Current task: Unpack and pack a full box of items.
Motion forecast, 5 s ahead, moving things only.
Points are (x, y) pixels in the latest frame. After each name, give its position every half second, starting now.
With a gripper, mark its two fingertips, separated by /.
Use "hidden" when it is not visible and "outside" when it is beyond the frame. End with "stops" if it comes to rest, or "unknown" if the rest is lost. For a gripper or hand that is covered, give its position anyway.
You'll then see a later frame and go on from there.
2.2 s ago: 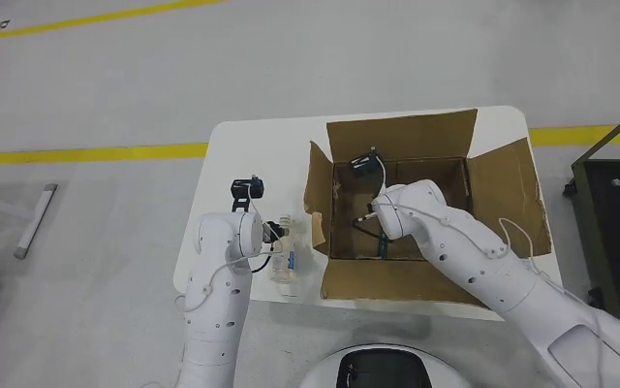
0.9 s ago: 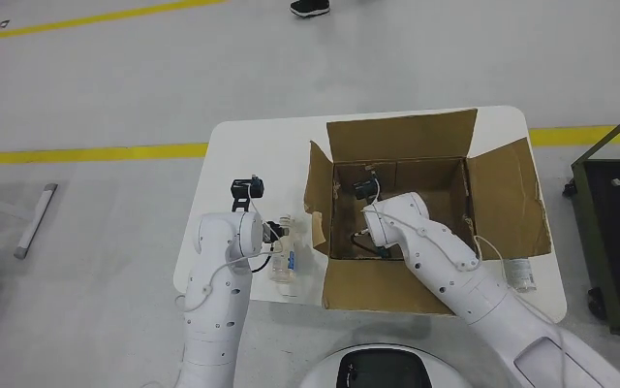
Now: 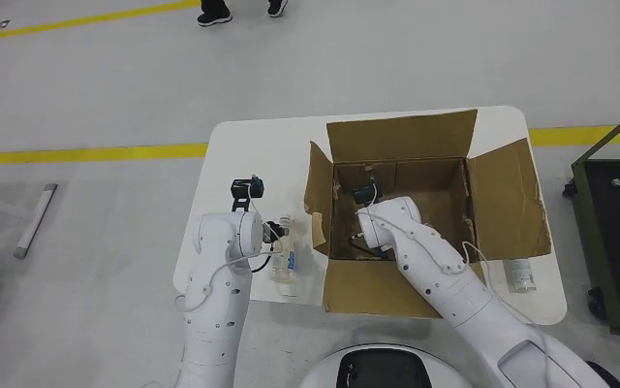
green-handled wrench: (384, 229) hidden hidden hidden (396, 196) (399, 184) (420, 167) (476, 140) (512, 137) (580, 158) (583, 205)
robot's right gripper: (370, 238)/(399, 230) (383, 235)/(388, 233) (378, 229)/(380, 228) (383, 217)/(384, 216) (397, 189)/(399, 189) (395, 185)/(396, 185) (399, 177)/(400, 177) (490, 131)/(490, 132) (506, 135)/(505, 136) (593, 136)/(593, 137) (582, 210)/(584, 210)

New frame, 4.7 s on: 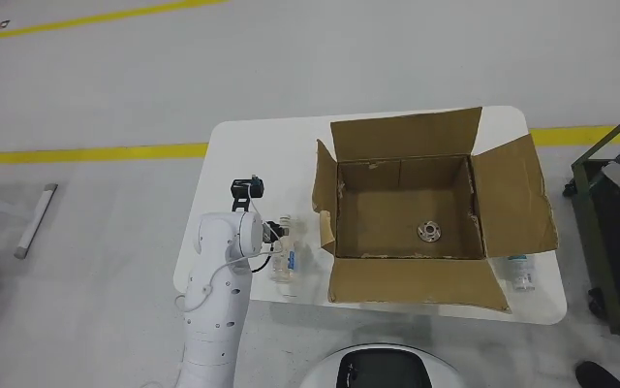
green-handled wrench: (607, 167) (567, 231) (547, 262) (540, 266) (538, 264) (536, 263) (536, 263) (536, 263) (536, 263) hidden hidden
robot's right gripper: (606, 164)/(607, 164) (562, 229)/(564, 229) (545, 257)/(547, 257) (540, 262)/(542, 262) (525, 261)/(547, 260) (555, 239)/(575, 239) outside (452, 194)/(452, 194) (443, 201)/(443, 201) (433, 212)/(434, 211) (424, 232)/(446, 211)

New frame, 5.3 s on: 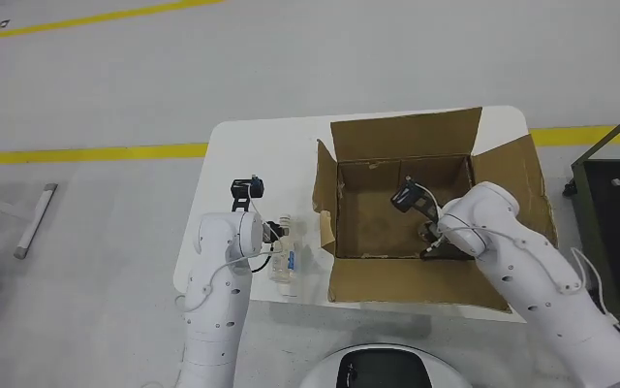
round metal flange: (429, 231) (429, 231) (429, 231) hidden hidden hidden hidden hidden hidden hidden (429, 163)
robot's right gripper: (423, 238)/(447, 215) (423, 239)/(444, 218) (422, 239)/(441, 220) (424, 237)/(434, 227) (415, 234)/(421, 228) (411, 236)/(424, 222) (411, 238)/(423, 225) (413, 237)/(423, 227) (413, 224)/(419, 218) (403, 179)/(409, 176) (418, 177)/(421, 176)

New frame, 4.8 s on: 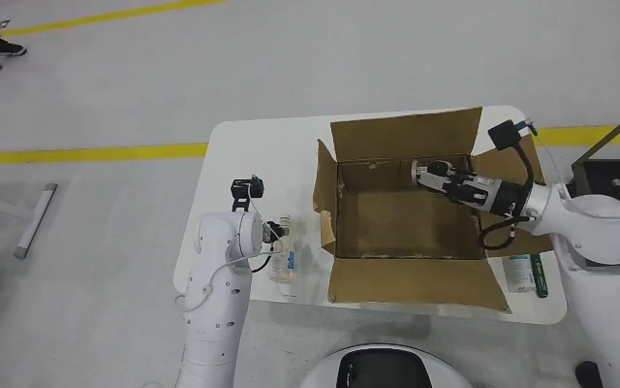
round metal flange: (418, 173) (447, 148) (532, 155) (605, 172) hidden hidden hidden hidden hidden hidden hidden
robot's right gripper: (417, 177)/(420, 175) (419, 172)/(422, 170) (575, 116)/(582, 115) (572, 196)/(584, 193) (531, 197)/(541, 194) (536, 200)/(545, 196) (527, 208)/(535, 204) (524, 210)/(533, 206) (515, 215)/(538, 203) (513, 207)/(573, 184) (553, 172)/(603, 162)

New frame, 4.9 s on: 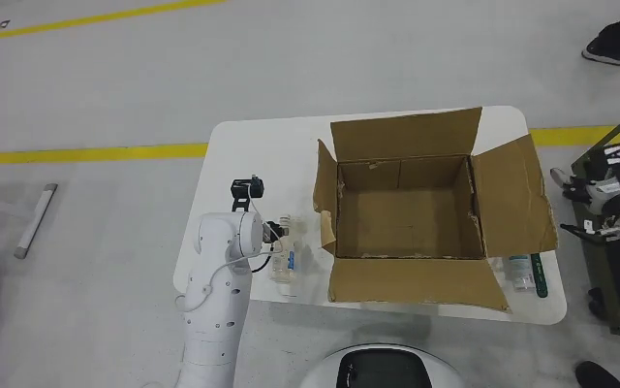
clear water bottle with blue label: (284, 250) (284, 250) (284, 250) (284, 250) (284, 250) (284, 250) (283, 249) (278, 227) (267, 172) (278, 142) (320, 146)
robot's left gripper: (237, 233)/(291, 233) (237, 233)/(291, 233) (237, 233)/(291, 233) (249, 237)/(301, 246) (253, 251)/(302, 256) (258, 252)/(305, 256) (265, 254)/(298, 255) (261, 241)/(285, 240) (232, 181)/(260, 175) (273, 148)/(302, 145) (276, 148)/(305, 145)
robot's right gripper: (546, 173)/(608, 160) (579, 151)/(580, 151) (613, 131)/(613, 131) (613, 131)/(613, 131) (613, 131)/(613, 131) (613, 131)/(613, 131) (613, 131)/(613, 131) (613, 131)/(613, 131) (613, 131)/(613, 131) (606, 133)/(606, 133) (548, 135)/(549, 135)

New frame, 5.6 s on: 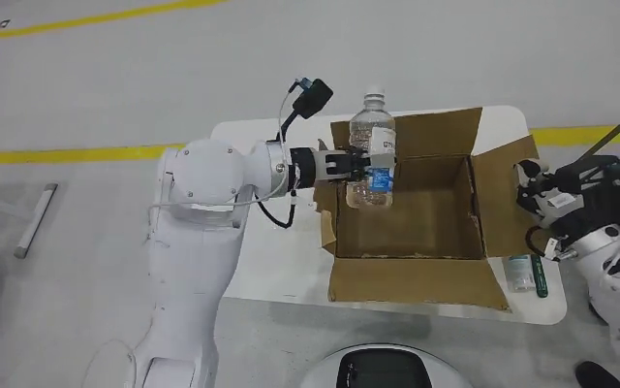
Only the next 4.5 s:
clear water bottle with blue label: (371, 152) (378, 168) (385, 189) (390, 206) (390, 205) (388, 211) (388, 216) (383, 218) (383, 220) (394, 222)
robot's left gripper: (369, 165)/(395, 161) (375, 183)/(402, 181) (398, 200)/(425, 196) (379, 215)/(408, 208) (384, 215)/(412, 208) (377, 222)/(407, 215) (372, 224)/(402, 218) (369, 227)/(399, 221) (355, 231)/(402, 222) (373, 213)/(433, 201)

